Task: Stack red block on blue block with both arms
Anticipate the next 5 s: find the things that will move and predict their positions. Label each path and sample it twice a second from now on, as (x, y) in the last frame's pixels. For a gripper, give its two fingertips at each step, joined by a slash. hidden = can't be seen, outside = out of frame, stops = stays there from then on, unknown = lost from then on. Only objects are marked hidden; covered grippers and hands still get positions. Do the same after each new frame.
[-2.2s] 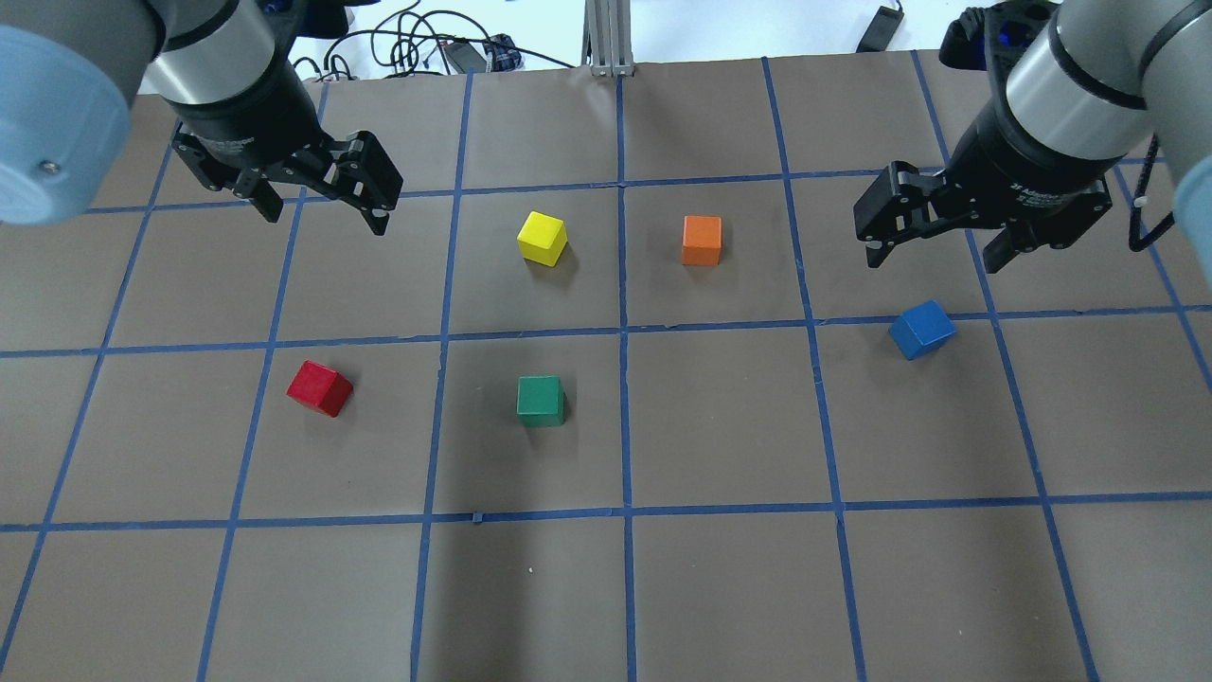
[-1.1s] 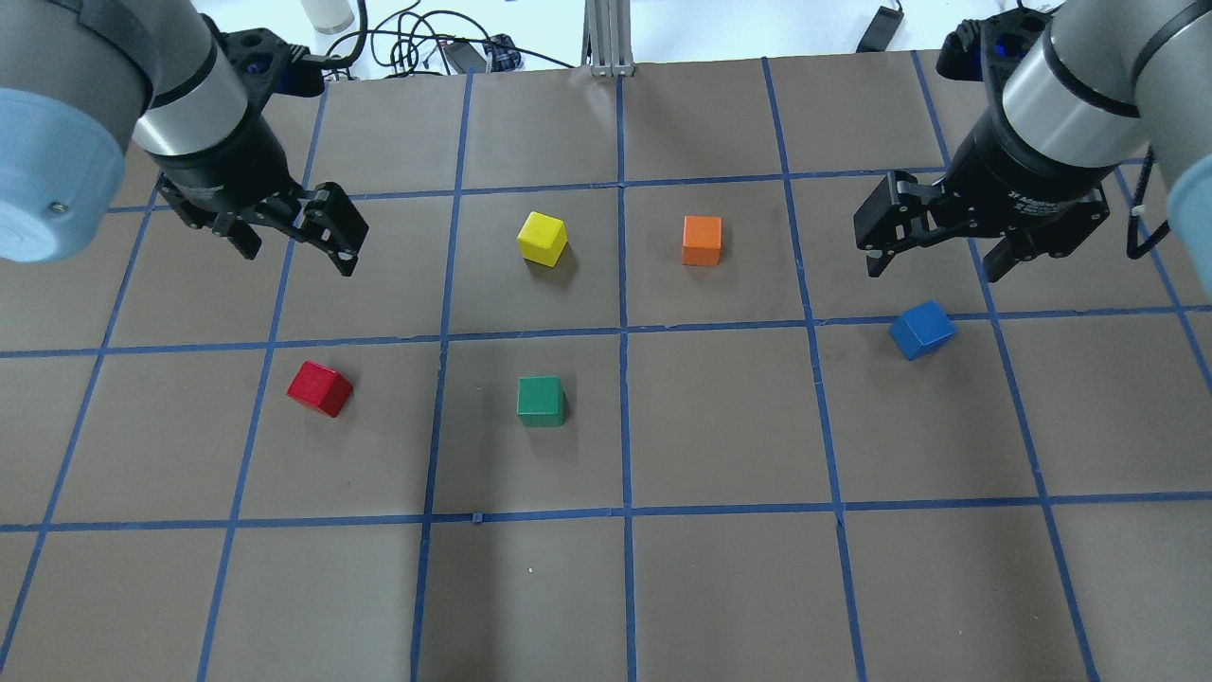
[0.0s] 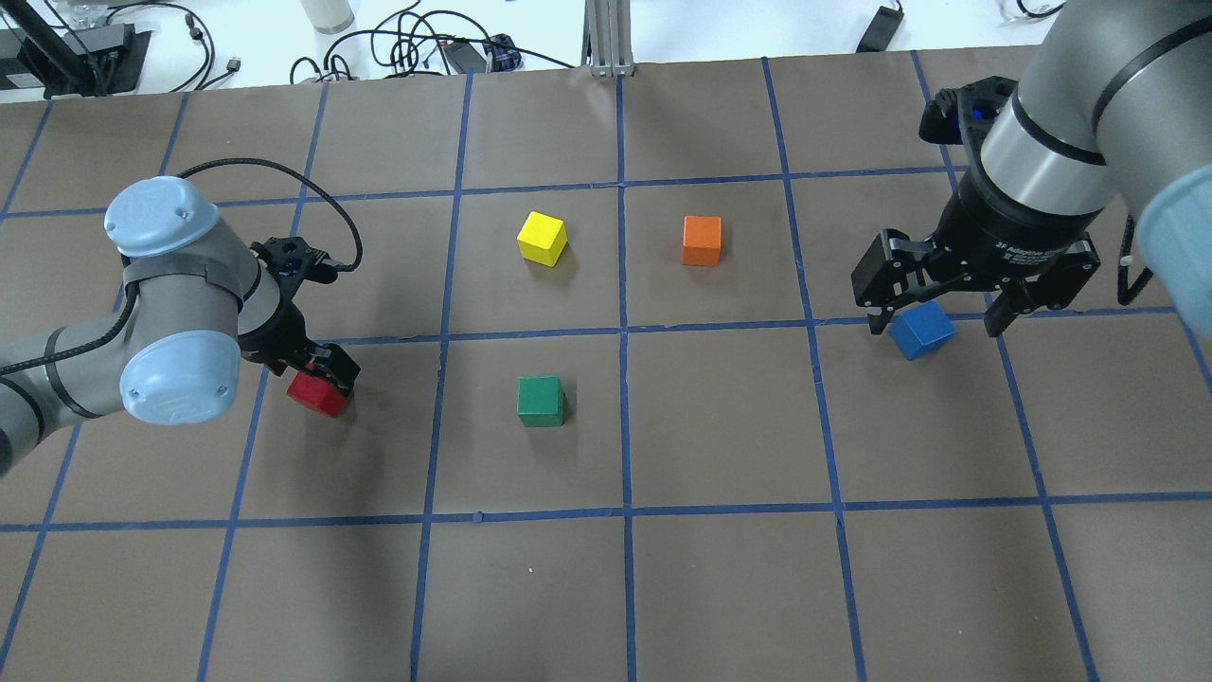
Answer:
red block: (320, 388) (320, 388) (318, 387) (318, 379) (437, 314) (544, 305) (610, 313) (623, 316) stops
robot's left gripper: (287, 370)/(347, 389) (283, 372)/(343, 389) (295, 380)/(341, 393) (320, 357)/(356, 366) (429, 301)/(469, 306) (551, 308)/(591, 308) (596, 313)/(634, 312) (593, 302)/(641, 304) (509, 259)/(579, 265) (351, 251)/(432, 262) (289, 236)/(381, 248)
robot's right gripper: (879, 323)/(986, 326) (880, 326)/(986, 327) (881, 325)/(987, 327) (881, 325)/(987, 327) (881, 324)/(987, 326) (881, 326)/(987, 328) (881, 327)/(988, 328) (881, 321)/(987, 323) (875, 316)/(978, 318) (827, 256)/(920, 259) (686, 242)/(765, 246)

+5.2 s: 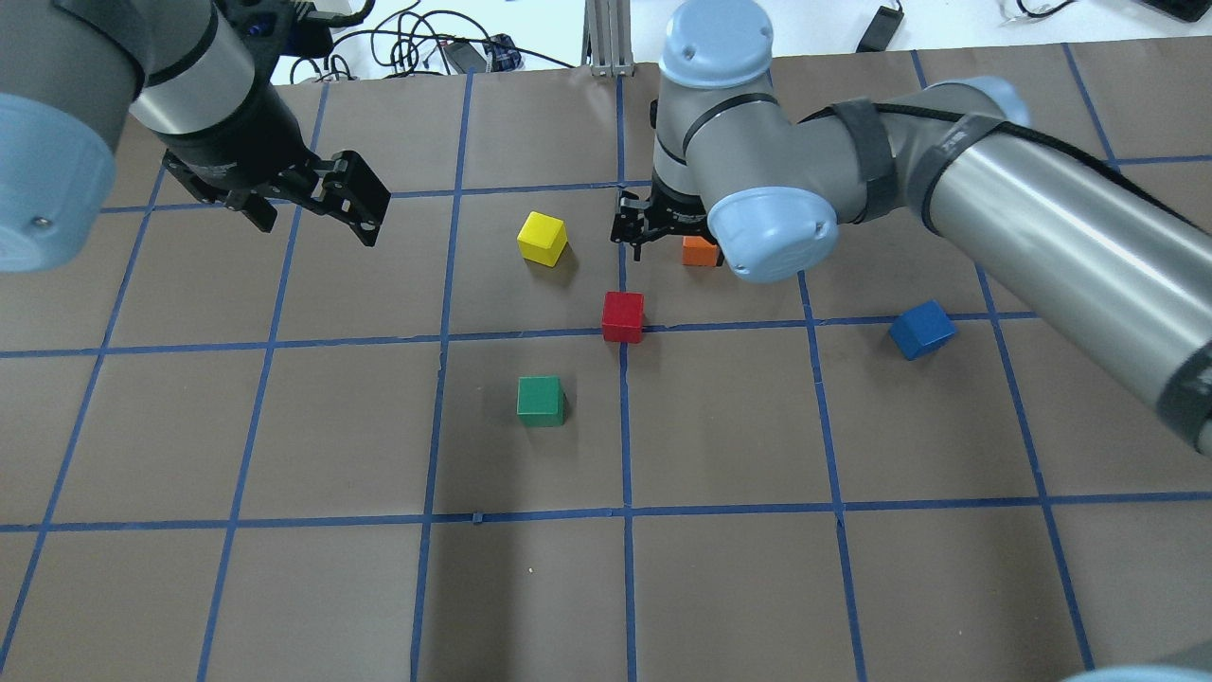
red block: (623, 316) (623, 316) (623, 316) (628, 310) (636, 299) (734, 267) (857, 254) (932, 273) (936, 297) (937, 311) (942, 314)
robot's right gripper: (644, 255)/(718, 259) (614, 288)/(682, 291) (597, 307)/(663, 311) (602, 317)/(658, 321) (616, 304)/(655, 308) (712, 262)/(757, 267) (853, 253)/(902, 250) (915, 277)/(958, 268) (924, 304)/(962, 290) (924, 317)/(961, 304) (929, 320)/(966, 308)

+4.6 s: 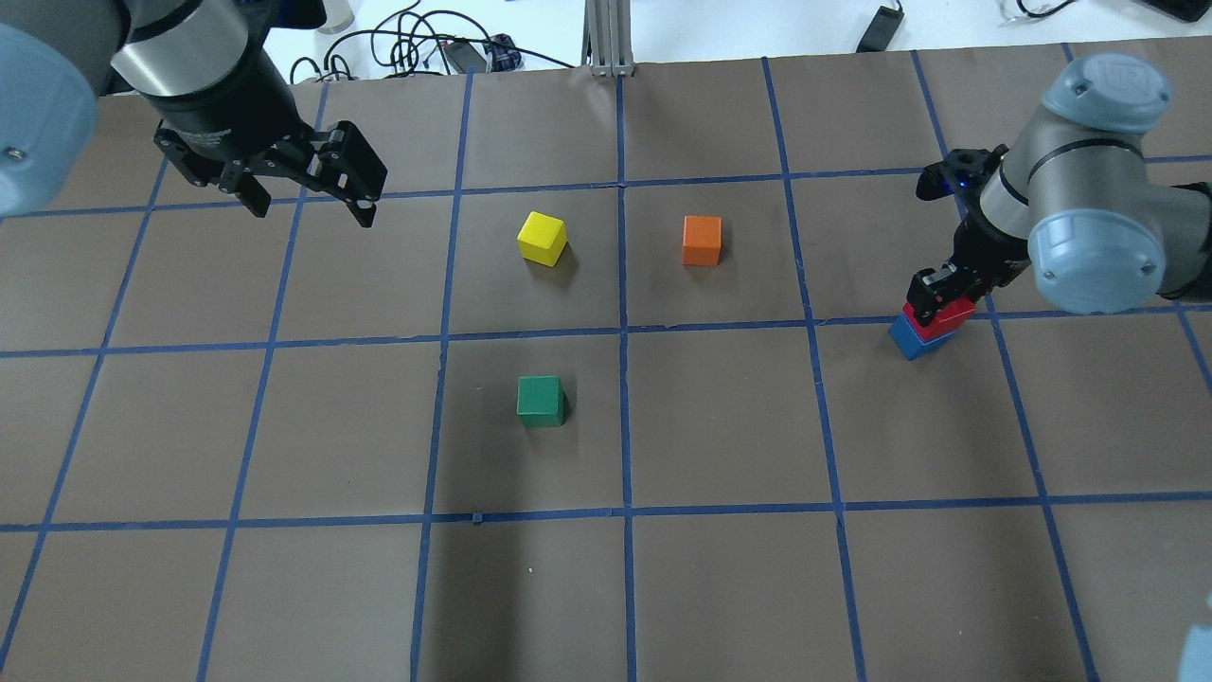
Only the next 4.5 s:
robot's right gripper: (925, 317)/(962, 305) (929, 320)/(966, 309) (926, 321)/(963, 309) (925, 321)/(962, 309) (919, 322)/(976, 305) (944, 298)/(1016, 280) (960, 262)/(1055, 257) (864, 278)/(963, 275) (847, 273)/(949, 272) (852, 267)/(955, 271)

